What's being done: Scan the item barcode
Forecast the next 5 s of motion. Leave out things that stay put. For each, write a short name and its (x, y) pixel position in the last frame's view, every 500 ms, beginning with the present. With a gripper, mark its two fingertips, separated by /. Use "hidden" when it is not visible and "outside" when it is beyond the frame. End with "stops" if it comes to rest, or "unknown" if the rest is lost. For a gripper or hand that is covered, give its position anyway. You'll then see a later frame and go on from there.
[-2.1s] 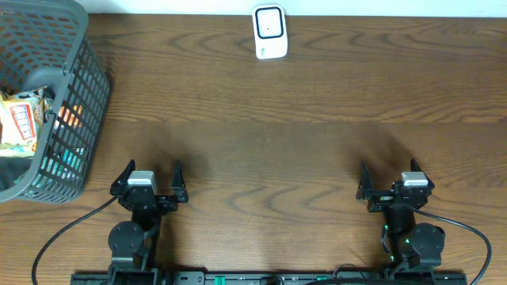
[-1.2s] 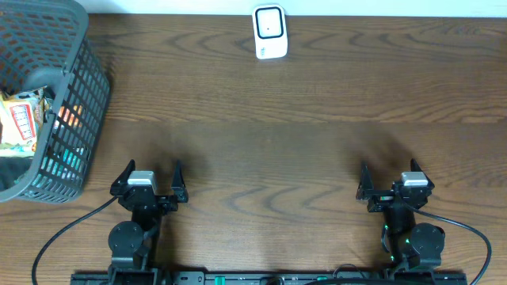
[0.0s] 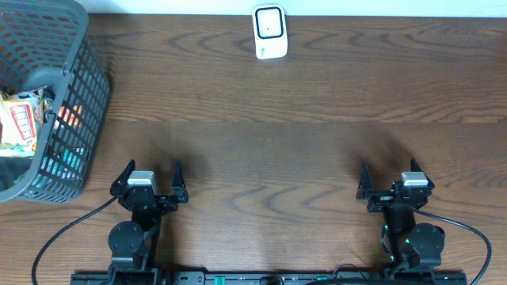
robot's left gripper: (135, 161)/(177, 162) (135, 161)/(177, 162) (137, 161)/(178, 162) (173, 156)/(204, 168) (149, 151)/(187, 180) (128, 88)/(176, 100) (134, 37)/(184, 42) (37, 15)/(93, 3) outside outside outside/(17, 97)

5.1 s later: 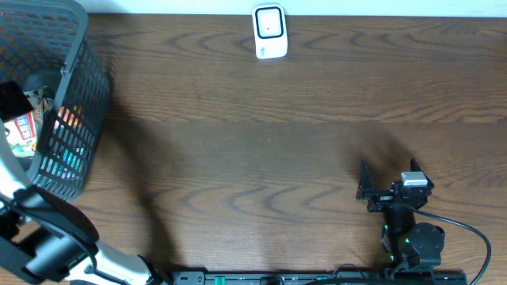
white and yellow snack bag: (19, 124) (19, 124) hidden hidden (2, 85) (40, 45) (152, 31) (253, 68) (277, 93) (272, 105) (272, 105)
robot's left gripper: outside/(21, 104) (10, 130)/(44, 123) (25, 137)/(49, 135) (32, 136)/(34, 136) outside/(0, 89) outside (160, 14)/(162, 13) (257, 82)/(259, 82) (284, 112)/(286, 112) (265, 109)/(280, 110) (249, 76)/(260, 76)

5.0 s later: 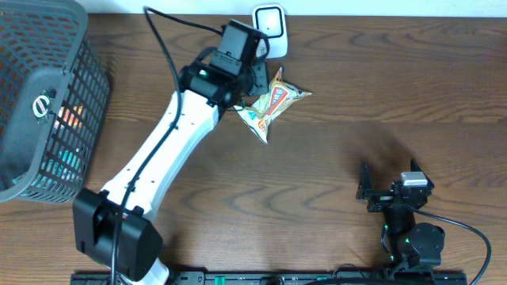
white and yellow snack bag: (272, 105) (273, 109) (275, 113) (275, 113) (274, 113) (267, 112) (261, 110) (257, 110) (257, 111) (260, 117) (263, 123)
robot's left gripper: (249, 76)/(260, 76) (261, 95)/(268, 96) (267, 122)/(271, 122) (269, 98)/(273, 98) (276, 96)/(281, 96) (284, 102)/(289, 102) (257, 100)/(263, 101) (240, 79)/(250, 80) (240, 126)/(249, 127) (257, 140)/(263, 140) (280, 117)/(288, 117)

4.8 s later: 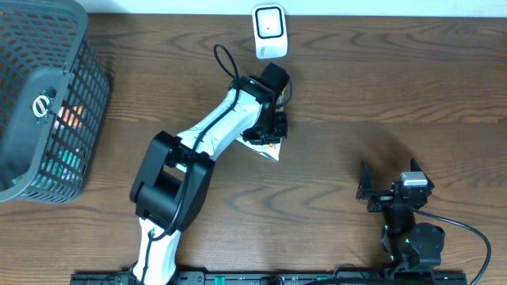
white and yellow snack bag: (263, 123) (263, 123) (261, 121) (258, 118) (255, 115) stops
robot's left gripper: (271, 140)/(277, 140) (271, 83)/(280, 84) (253, 96)/(263, 98) (244, 91)/(254, 92) (252, 121)/(263, 123) (255, 148)/(265, 150) (256, 109)/(268, 112) (252, 114)/(265, 117) (252, 116)/(279, 122) (244, 122)/(276, 130) (241, 142)/(274, 150)

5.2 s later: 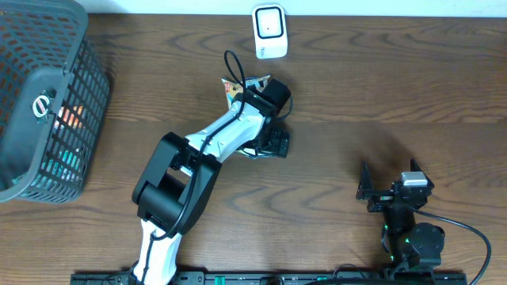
white and yellow snack bag: (252, 117) (253, 118) (253, 118) (253, 118) (279, 128) (280, 129) (281, 130) (290, 127) stops
robot's left gripper: (246, 146)/(279, 153) (253, 134)/(288, 140) (243, 95)/(278, 102) (243, 110)/(276, 116) (265, 120)/(298, 127) (250, 123)/(284, 130) (268, 138)/(301, 145) (281, 130)/(315, 130) (243, 112)/(279, 109) (243, 119)/(278, 118) (254, 112)/(287, 111)

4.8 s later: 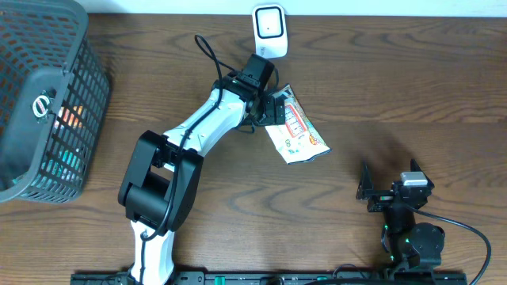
robot's left gripper: (247, 117)/(281, 116) (260, 117)/(293, 115) (280, 113)/(310, 118) (282, 97)/(311, 108) (232, 48)/(266, 58) (167, 25)/(210, 28) (87, 31)/(132, 21) (29, 55)/(72, 35) outside/(37, 58) outside/(29, 76) outside/(31, 86)

